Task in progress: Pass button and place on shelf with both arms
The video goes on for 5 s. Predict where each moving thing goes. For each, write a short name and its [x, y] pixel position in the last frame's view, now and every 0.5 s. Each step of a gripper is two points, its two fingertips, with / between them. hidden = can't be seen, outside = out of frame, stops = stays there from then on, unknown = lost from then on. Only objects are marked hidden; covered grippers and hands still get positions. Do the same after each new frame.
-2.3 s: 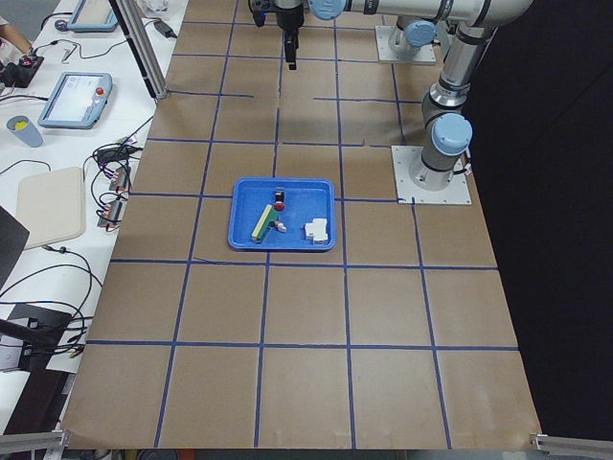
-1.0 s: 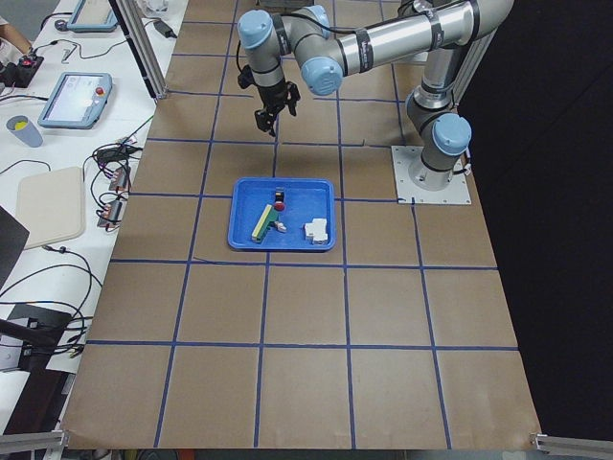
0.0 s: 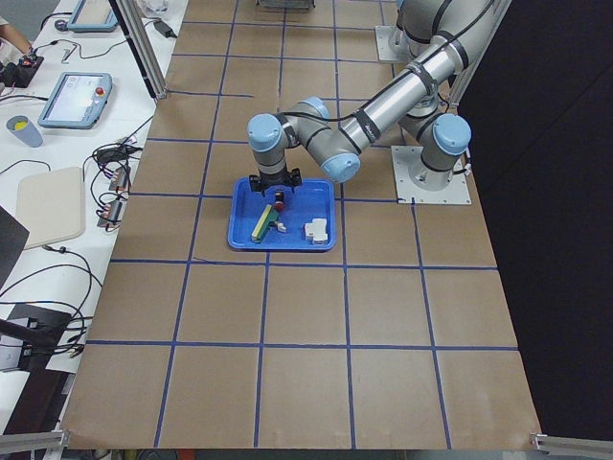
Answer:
red and black push button: [279, 200] hidden hidden hidden hidden hidden hidden hidden [274, 71] [286, 42] [294, 23]
black two-finger gripper: [262, 195]/[293, 192] [266, 199]/[292, 197] [269, 203]/[291, 202] [271, 204]/[289, 204] [272, 203]/[287, 202] [274, 201]/[284, 200] [271, 156]/[281, 155] [269, 111]/[277, 109] [270, 70]/[278, 69] [282, 41]/[289, 39] [290, 22]/[297, 20]

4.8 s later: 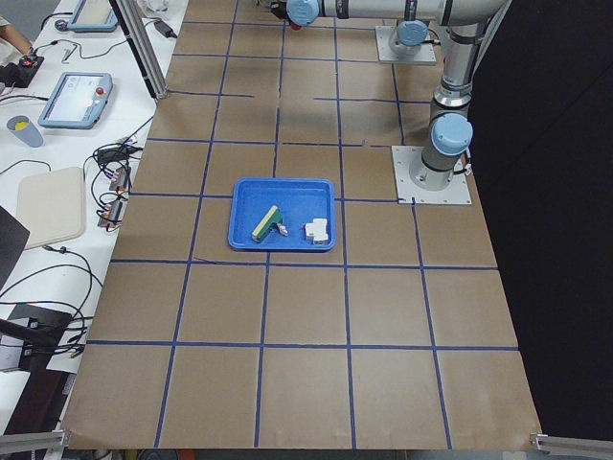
black two-finger gripper: [290, 22]/[297, 20] outside outside outside outside outside outside [280, 18]/[308, 13] [286, 44]/[304, 32] [292, 69]/[300, 50] [294, 71]/[299, 51]

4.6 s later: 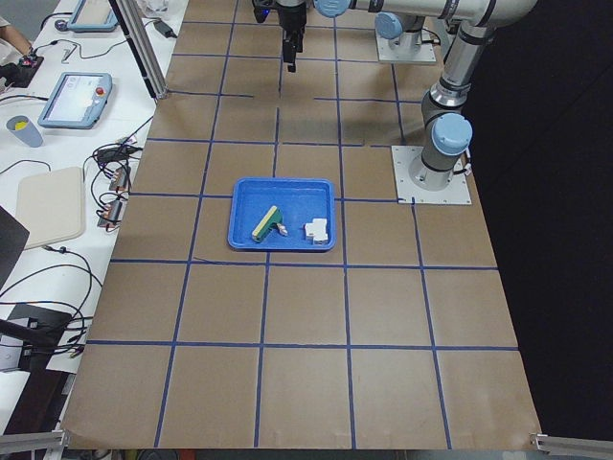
black two-finger gripper: [292, 72]/[300, 52] [294, 71]/[299, 51] [294, 71]/[298, 51] [294, 72]/[298, 52] [294, 72]/[298, 52] [294, 72]/[298, 52] [294, 72]/[298, 53] [294, 72]/[296, 57] [293, 73]/[295, 61] [293, 73]/[293, 64] [292, 73]/[292, 66]

